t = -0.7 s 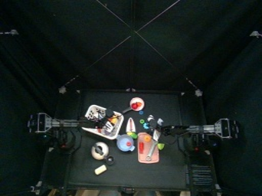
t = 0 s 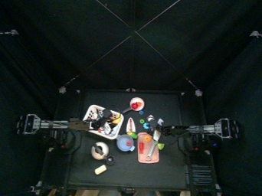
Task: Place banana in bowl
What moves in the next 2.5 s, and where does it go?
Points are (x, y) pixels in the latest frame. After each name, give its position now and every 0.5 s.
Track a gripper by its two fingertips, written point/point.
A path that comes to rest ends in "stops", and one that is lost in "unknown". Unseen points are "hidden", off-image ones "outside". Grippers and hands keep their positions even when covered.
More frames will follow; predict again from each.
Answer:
yellow toy banana: (115, 121) (121, 129) (127, 138) (127, 141) (127, 142) (126, 143)
robot's left gripper: (115, 121)/(118, 127) (123, 135)/(125, 142) (126, 140)/(128, 147) (126, 141)/(128, 148) (125, 143)/(127, 150) (125, 142)/(127, 151)

